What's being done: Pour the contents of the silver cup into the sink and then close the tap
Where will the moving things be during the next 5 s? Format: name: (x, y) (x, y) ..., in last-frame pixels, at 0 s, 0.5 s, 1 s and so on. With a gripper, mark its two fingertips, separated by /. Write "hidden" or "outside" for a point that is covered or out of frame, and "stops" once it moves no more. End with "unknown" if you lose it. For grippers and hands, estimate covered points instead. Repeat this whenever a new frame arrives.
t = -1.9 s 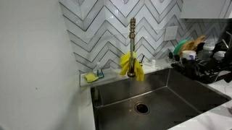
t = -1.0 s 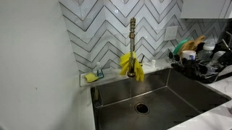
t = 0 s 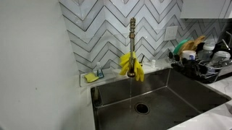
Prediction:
silver cup: hidden hidden hidden hidden hidden (231, 106) (231, 106) (231, 104) (229, 86) (227, 75) (222, 72)
gripper: outside outside outside outside outside outside/(231, 103) outside/(231, 106) outside/(231, 102) outside/(225, 84) outside/(218, 75) outside/(216, 76)

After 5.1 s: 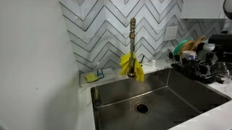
silver cup: (221, 72) (212, 62) (209, 57) (209, 49) (208, 45) (221, 54) (229, 63) hidden hidden hidden hidden
gripper: outside/(214, 75) (225, 65)/(207, 63) (223, 53)/(206, 52) (226, 40)/(209, 40) (230, 35)/(212, 36) outside/(220, 49) outside outside outside outside outside

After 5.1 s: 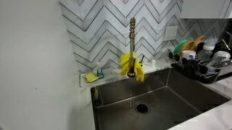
gripper: outside outside outside outside outside outside outside outside outside (216, 44)/(195, 39) (216, 42)/(195, 38)

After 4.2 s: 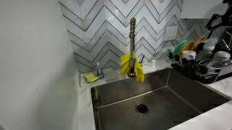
gripper: outside/(210, 39) (217, 43)/(195, 39) (205, 42)/(186, 38) (167, 47)/(156, 43) (152, 49)/(143, 44) (152, 53)/(143, 48) (147, 57)/(139, 52) (143, 56)/(136, 50) (140, 56)/(134, 49) (145, 54)/(138, 48) (143, 55)/(137, 49)

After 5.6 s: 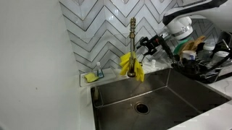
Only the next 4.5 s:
gripper: (144, 56)/(137, 49) (144, 57)/(138, 50) (144, 57)/(138, 51) (143, 57)/(136, 50) (146, 53)/(139, 47) (146, 58)/(140, 51) (146, 59)/(139, 52) (145, 59)/(139, 53) (144, 58)/(138, 51) (149, 53)/(143, 47)

